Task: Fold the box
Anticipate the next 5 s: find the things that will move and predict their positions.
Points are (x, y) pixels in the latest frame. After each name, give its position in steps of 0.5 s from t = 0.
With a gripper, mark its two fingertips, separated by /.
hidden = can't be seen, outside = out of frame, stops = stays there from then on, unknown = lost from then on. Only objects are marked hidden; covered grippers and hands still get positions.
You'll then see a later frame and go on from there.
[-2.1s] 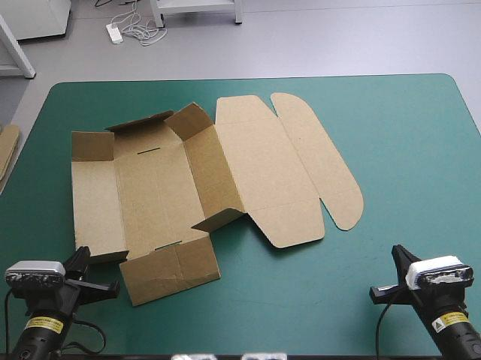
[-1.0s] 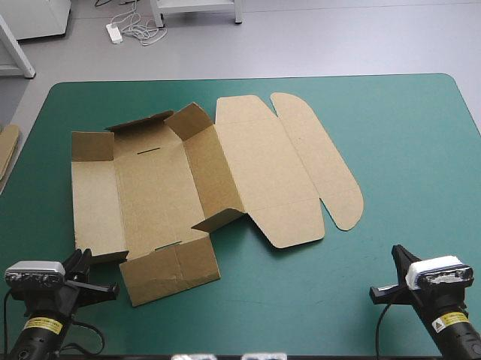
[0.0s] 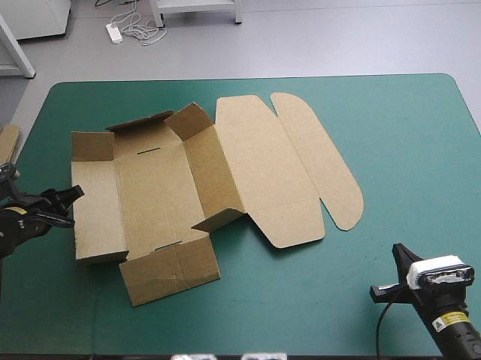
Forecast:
brown cardboard box: (207, 187) (207, 187) (207, 187) (208, 187) (212, 195) (215, 203) (220, 214) (233, 237) (249, 230) (253, 225) (256, 224)
left gripper: (77, 187)/(83, 193) (85, 219)/(86, 230) (92, 229)/(92, 239) (99, 224)/(101, 230) (98, 213)/(100, 219) (97, 202)/(99, 207) (102, 192)/(104, 195) (132, 182)/(134, 185) (179, 150)/(181, 153) (204, 143)/(207, 146) (213, 152)/(216, 155)
right gripper: (394, 245)/(400, 244) (391, 234)/(397, 232) (389, 230)/(395, 228) (388, 231)/(395, 229) (387, 233)/(394, 230) (386, 234)/(392, 232) (385, 236)/(392, 233) (385, 236)/(392, 234) (384, 238)/(391, 236) (383, 236)/(390, 234) (374, 231)/(382, 228)

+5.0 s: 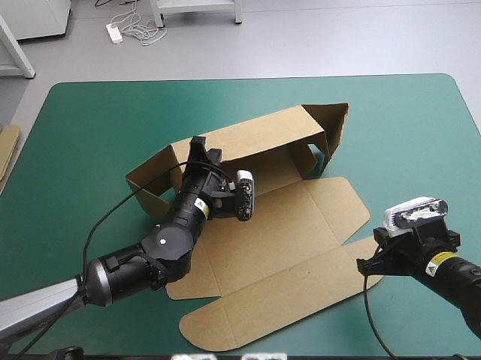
left gripper: (213, 151)/(216, 155) (211, 159)/(214, 162) (199, 153)/(202, 156) stops
right gripper: (374, 231)/(382, 229) (374, 176)/(382, 173) (342, 112)/(350, 108) (318, 92)/(331, 91) (309, 96)/(328, 97) (306, 102)/(325, 103) (302, 115)/(321, 117) (305, 114)/(324, 117) (313, 101)/(332, 104) (304, 98)/(325, 101) (306, 102)/(326, 103)

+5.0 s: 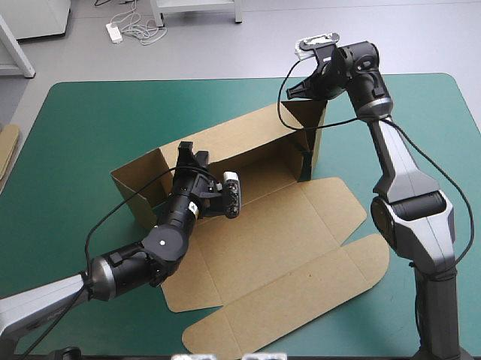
brown cardboard box: (252, 223) (250, 225) (249, 227) (248, 229) (245, 231) (240, 234) (232, 238) (235, 237) (238, 235) (241, 233) (243, 230)
left gripper: (199, 153)/(202, 156) (198, 153)/(201, 156) (198, 154)/(201, 157) (196, 154)/(199, 157) (194, 153)/(197, 156) (192, 152)/(195, 155) (189, 152)/(192, 155) (191, 152)/(194, 155) (193, 152)/(196, 155) stops
right gripper: (307, 102)/(326, 103) (304, 119)/(321, 120) (301, 135)/(315, 138) (298, 150)/(311, 154) (294, 157)/(308, 161) (290, 167)/(305, 171) (286, 179)/(303, 182) (283, 181)/(302, 186) (281, 172)/(300, 177) (277, 166)/(295, 170) (276, 159)/(293, 162)

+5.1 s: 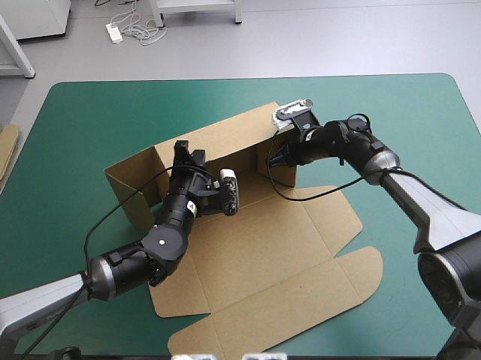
brown cardboard box: (243, 229) (248, 234) (252, 239) (259, 239) (266, 234) (263, 224) (270, 218) (270, 217) (270, 216) (270, 209) (271, 192)
left gripper: (195, 151)/(198, 155) (164, 140)/(166, 151) (133, 129)/(134, 148) (104, 119)/(104, 141) (77, 111)/(76, 132) (87, 118)/(85, 137) (92, 121)/(90, 139) (92, 120)/(90, 138) (92, 118)/(90, 137) stops
right gripper: (277, 157)/(293, 160) (283, 159)/(298, 161) (290, 161)/(302, 161) (299, 157)/(309, 157) (309, 150)/(317, 149) (307, 136)/(317, 135) (303, 123)/(316, 123) (304, 133)/(316, 133) (305, 144)/(316, 143) (306, 143)/(314, 142) (316, 122)/(324, 121)

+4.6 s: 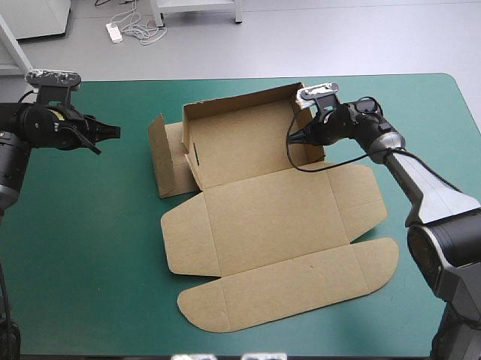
brown cardboard box: (270, 208) (272, 193) (284, 238) (286, 253) (287, 251) (287, 240) (286, 228) (286, 213) (286, 196) (285, 182) (289, 176)
left gripper: (92, 117)/(90, 136) (94, 115)/(92, 134) (97, 114)/(94, 133) (98, 114)/(95, 133) (99, 113)/(95, 132) (98, 109)/(95, 128) (97, 104)/(95, 124) (110, 108)/(110, 123) (126, 113)/(127, 124) (145, 116)/(147, 121) (156, 111)/(157, 115)
right gripper: (306, 142)/(314, 141) (317, 122)/(325, 121) (324, 159)/(332, 157) (326, 178)/(336, 176) (318, 154)/(335, 153) (318, 145)/(332, 144) (319, 136)/(329, 134) (327, 123)/(337, 122) (337, 110)/(348, 108) (346, 99)/(357, 97) (348, 96)/(359, 94)

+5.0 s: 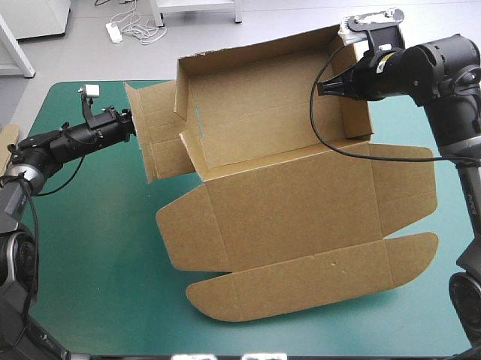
brown cardboard box: (289, 176) (289, 167) (294, 166) (290, 164) (283, 173) (255, 193) (259, 207) (268, 217) (257, 216) (247, 223) (246, 224)
left gripper: (156, 111)/(157, 115) (177, 99)/(178, 105) (200, 103)/(201, 107) (195, 94)/(201, 105) (198, 102)/(216, 96) (176, 113)/(197, 109) (180, 131)/(200, 129) (189, 145)/(203, 145) (185, 140)/(193, 140) (186, 144)/(193, 145) (188, 146)/(194, 147)
right gripper: (348, 96)/(359, 94) (347, 90)/(359, 89) (347, 91)/(358, 89) (345, 92)/(356, 90) (336, 97)/(347, 95) (308, 112)/(317, 111) (307, 124)/(316, 123) (312, 133)/(320, 131) (308, 136)/(316, 135) (304, 151)/(312, 150) (304, 156)/(312, 156)

